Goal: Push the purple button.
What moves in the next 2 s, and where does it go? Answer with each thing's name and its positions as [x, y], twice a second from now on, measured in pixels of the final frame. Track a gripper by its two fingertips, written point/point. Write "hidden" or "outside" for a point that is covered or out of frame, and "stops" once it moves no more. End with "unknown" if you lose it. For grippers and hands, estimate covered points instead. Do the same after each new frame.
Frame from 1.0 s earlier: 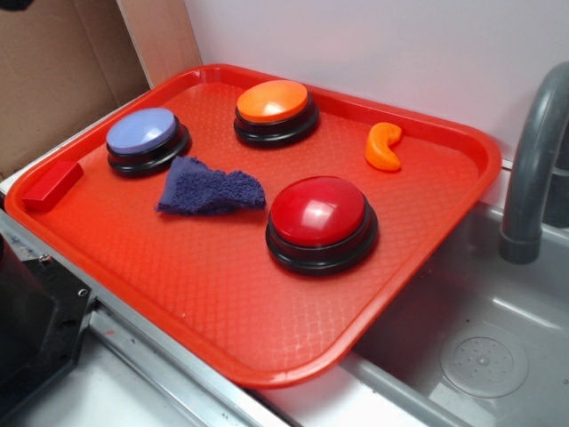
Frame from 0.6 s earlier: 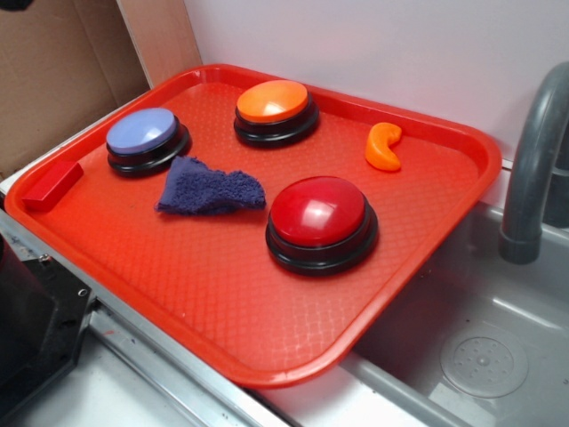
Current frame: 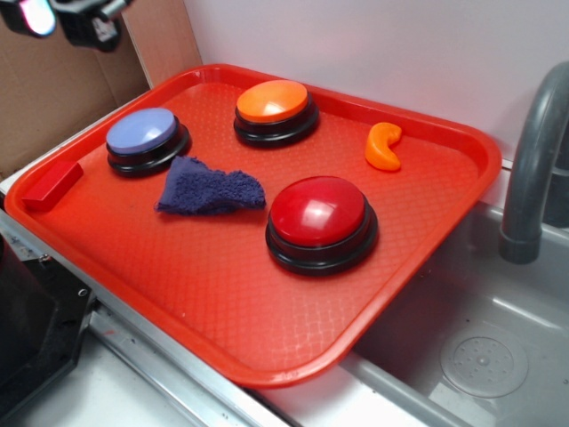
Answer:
robot's right gripper: [51, 41]/[104, 52] [85, 83]/[136, 95] [113, 122]/[163, 132] [114, 125]/[164, 135] [90, 79]/[140, 85]

